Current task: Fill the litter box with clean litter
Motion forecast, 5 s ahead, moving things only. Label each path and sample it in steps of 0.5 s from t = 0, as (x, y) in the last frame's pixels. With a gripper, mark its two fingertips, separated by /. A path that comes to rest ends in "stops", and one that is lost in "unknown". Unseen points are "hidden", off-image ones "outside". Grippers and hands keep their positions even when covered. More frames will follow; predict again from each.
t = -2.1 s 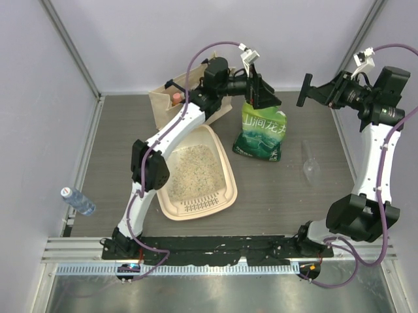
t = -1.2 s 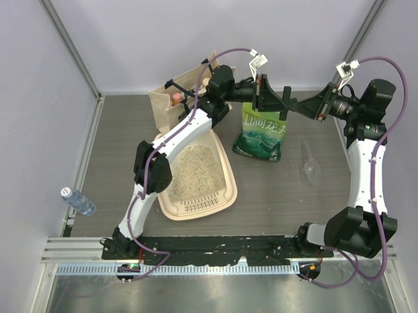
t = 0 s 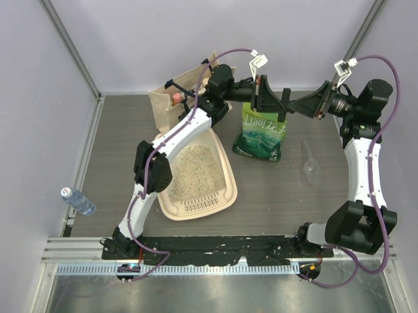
black bag clip: (285, 105) (285, 105) (287, 103) (298, 104) (309, 106) (304, 114) (298, 122) (299, 116) (296, 122) (295, 128) (295, 128)
robot's left gripper: (287, 110)/(287, 110) (287, 110)/(287, 110) (285, 107)/(286, 113) (269, 91)/(270, 112) (271, 143)/(261, 163) (279, 114)/(269, 137) (273, 111)/(265, 132) (272, 110)/(265, 129) (276, 112)/(270, 131) (281, 121)/(275, 136) (283, 113)/(278, 135)
robot's right gripper: (289, 105)/(290, 103) (288, 106)/(289, 105) (290, 104)/(290, 104) (316, 92)/(318, 92) (313, 108)/(315, 108) (315, 119)/(317, 119) (301, 124)/(303, 123) (299, 113)/(301, 111) (297, 126)/(298, 123) stops

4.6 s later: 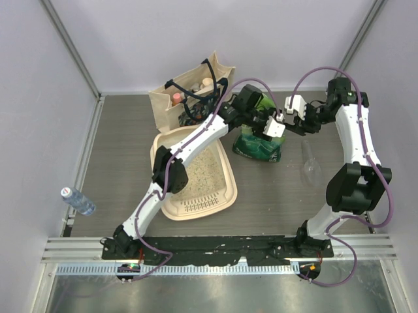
black bag clip: (295, 128) (295, 127) (295, 127) (294, 127) (294, 127) (302, 122) (293, 126) (286, 129) (287, 126) (288, 122) (289, 120)
robot's left gripper: (281, 121)/(275, 136) (283, 111)/(278, 133) (282, 112)/(276, 126) (277, 121)/(270, 134) (275, 123)/(273, 128) (272, 126)/(272, 127) stops
robot's right gripper: (296, 129)/(296, 126) (296, 127)/(297, 124) (295, 127)/(296, 123) (294, 127)/(295, 123) (295, 128)/(295, 124) (311, 122)/(311, 118) (294, 123)/(294, 120) (287, 128)/(287, 125) (289, 125)/(289, 121) (291, 121)/(291, 117) (291, 119)/(291, 115)

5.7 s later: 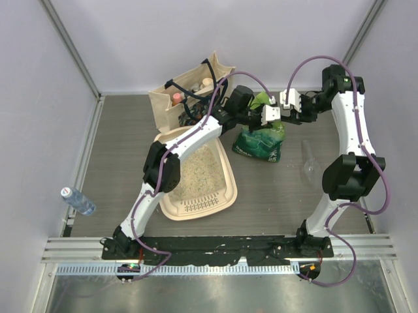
black bag clip: (291, 120) (291, 121) (291, 123) (292, 120) (292, 122) (293, 121) (296, 121) (300, 124) (299, 126) (301, 126) (294, 119)
robot's left gripper: (273, 127)/(273, 127) (273, 127)/(273, 127) (273, 127)/(273, 127) (273, 127)/(273, 127) (273, 128)/(273, 128) (274, 127)/(274, 127) (292, 116)/(292, 121) (280, 107)/(277, 127) (279, 116)/(275, 130) (281, 114)/(278, 127) (280, 114)/(278, 125)
robot's right gripper: (292, 120)/(292, 117) (292, 124)/(292, 120) (293, 123)/(293, 120) (295, 120)/(295, 116) (294, 123)/(294, 119) (295, 124)/(294, 121) (304, 116)/(304, 113) (305, 122)/(306, 118) (296, 126)/(296, 122) (303, 128)/(303, 124) (295, 119)/(296, 115)

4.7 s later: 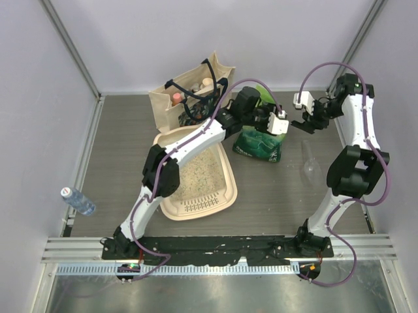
black bag clip: (302, 127) (293, 120) (291, 123) (295, 127) (299, 128) (300, 128) (298, 129) (296, 129) (301, 130) (298, 129) (297, 128)
robot's left gripper: (281, 112)/(278, 126) (279, 115)/(278, 124) (278, 120)/(277, 127) (280, 124)/(278, 130) (283, 128)/(282, 129) stops
robot's right gripper: (304, 127)/(305, 124) (290, 120)/(290, 117) (292, 124)/(292, 120) (298, 129)/(298, 126) (299, 130)/(299, 126) (313, 119)/(313, 115) (299, 131)/(299, 128) (298, 129)/(298, 125) (304, 131)/(304, 127) (300, 130)/(300, 126) (299, 129)/(300, 126)

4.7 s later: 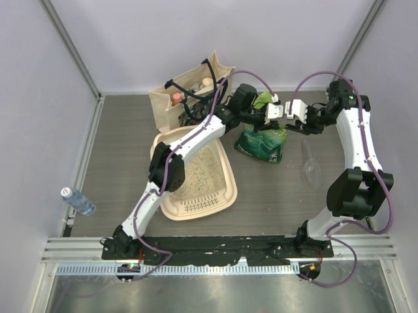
green litter bag: (262, 128) (262, 128) (262, 128) (262, 128) (261, 128) (260, 128) (259, 128) (258, 128) (256, 128) (254, 128) (253, 128)
black bag clip: (298, 129) (297, 127) (296, 125) (296, 126) (296, 127) (294, 128) (293, 127) (290, 127) (287, 127) (285, 128) (282, 128)
robot's left gripper: (280, 129)/(280, 129) (280, 129)/(280, 129) (280, 129)/(280, 129) (279, 128)/(279, 128) (278, 128)/(278, 128) (277, 128)/(277, 128) (278, 127)/(278, 127) (276, 128)/(276, 128) (275, 126)/(275, 126) (276, 122)/(275, 131) (267, 118)/(265, 129)
robot's right gripper: (299, 130)/(300, 126) (299, 126)/(300, 122) (299, 126)/(299, 122) (298, 128)/(298, 125) (297, 128)/(297, 124) (295, 129)/(295, 125) (293, 128)/(294, 125) (291, 128)/(292, 125) (288, 126)/(288, 123) (288, 127)/(289, 123) (283, 128)/(283, 124)

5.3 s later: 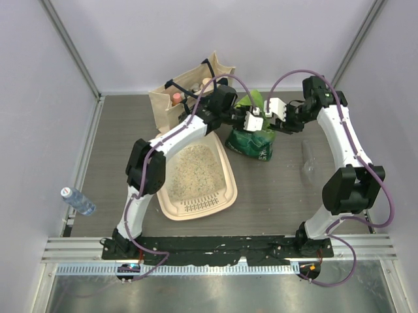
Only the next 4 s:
black bag clip: (281, 128) (279, 122) (273, 117) (274, 114) (280, 110) (302, 131) (326, 146) (333, 167) (324, 184)
robot's left gripper: (258, 116)/(256, 126) (256, 119)/(256, 119) (256, 119)/(256, 119) (258, 118)/(258, 118) (258, 111)/(260, 118) (271, 107)/(269, 128) (276, 117)/(270, 138) (274, 114)/(270, 135) (271, 107)/(268, 129)
robot's right gripper: (282, 129)/(282, 126) (289, 121)/(289, 118) (280, 118)/(280, 114) (264, 119)/(263, 115) (271, 116)/(272, 112) (304, 132)/(307, 129) (329, 147)/(332, 145) (334, 167)/(337, 165) (322, 186)/(333, 182)

